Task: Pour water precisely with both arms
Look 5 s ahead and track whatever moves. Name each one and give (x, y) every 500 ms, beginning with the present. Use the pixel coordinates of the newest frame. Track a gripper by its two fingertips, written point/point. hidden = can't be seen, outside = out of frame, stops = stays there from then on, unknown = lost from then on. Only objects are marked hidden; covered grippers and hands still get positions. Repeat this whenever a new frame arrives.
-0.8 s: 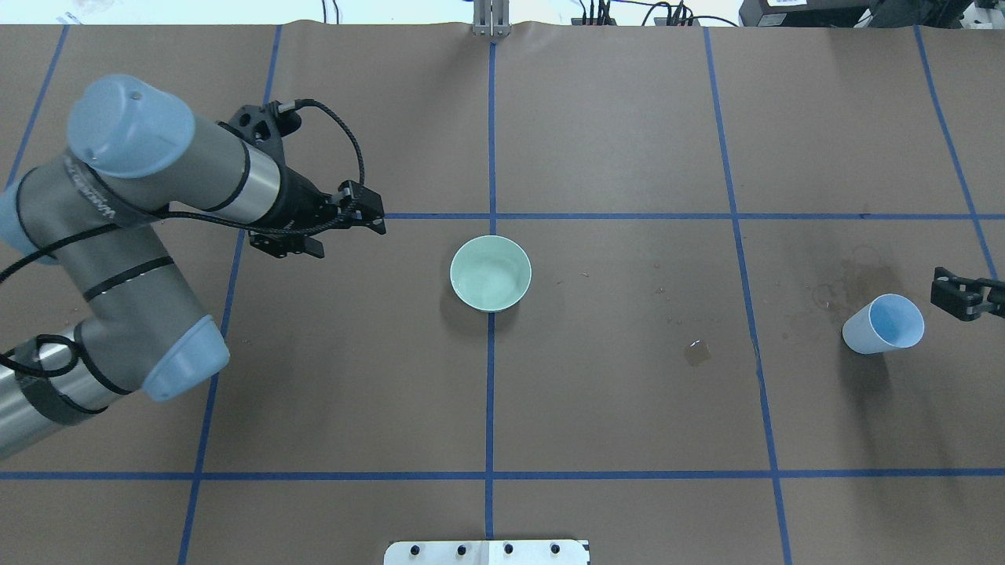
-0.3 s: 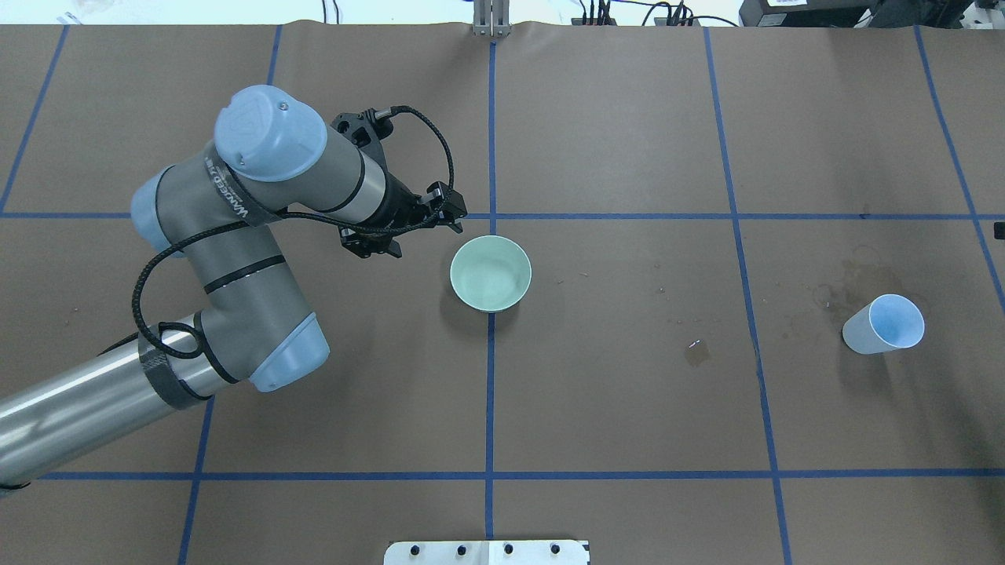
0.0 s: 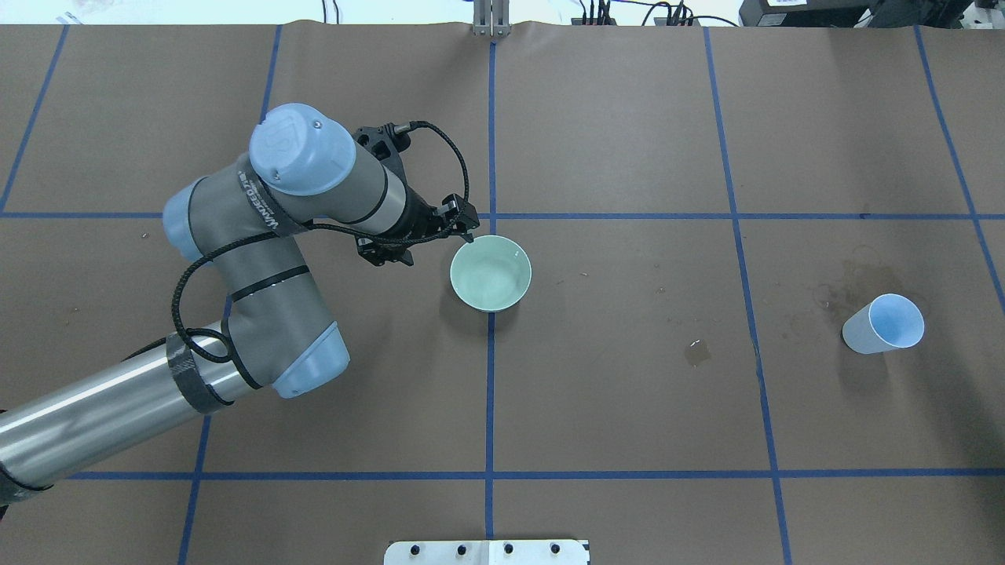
pale green bowl: (490, 273) (490, 273) (490, 272) (490, 265) (464, 254) (345, 233) (234, 213) (112, 242) (80, 265) (76, 270) (75, 272)
robot's left gripper: (415, 259)/(469, 239) (431, 281)/(482, 265) (439, 284)/(475, 273) (455, 281)/(462, 279) (446, 257)/(447, 256) (329, 213)/(331, 213) (184, 219)/(185, 219) (69, 242)/(70, 242) (44, 262)/(45, 263) (40, 270)/(41, 270) (32, 268)/(51, 270)

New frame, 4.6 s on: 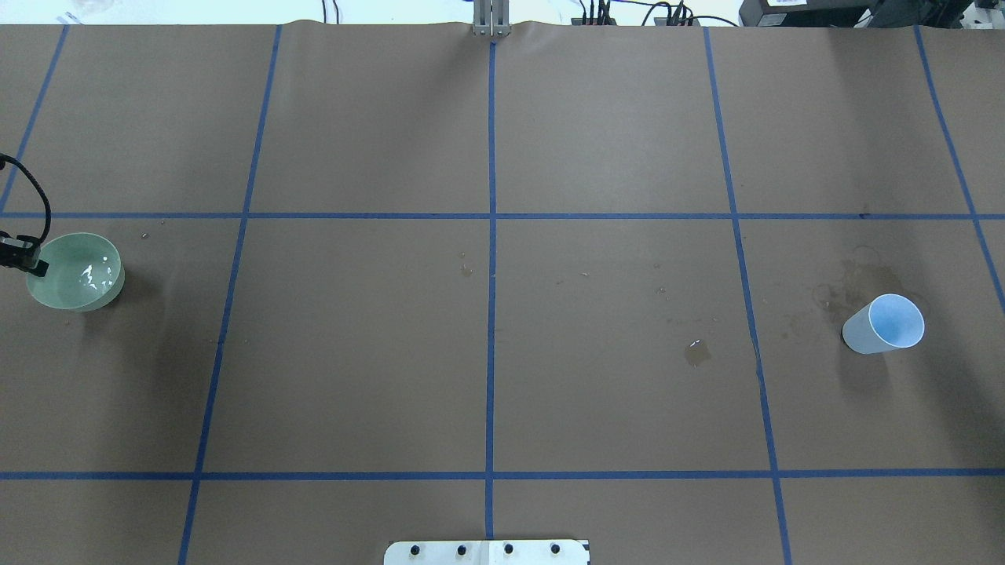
robot's left gripper: (39, 271)/(41, 271) (28, 266)/(55, 269) (9, 236)/(63, 241) outside/(5, 207) outside outside outside outside outside outside outside

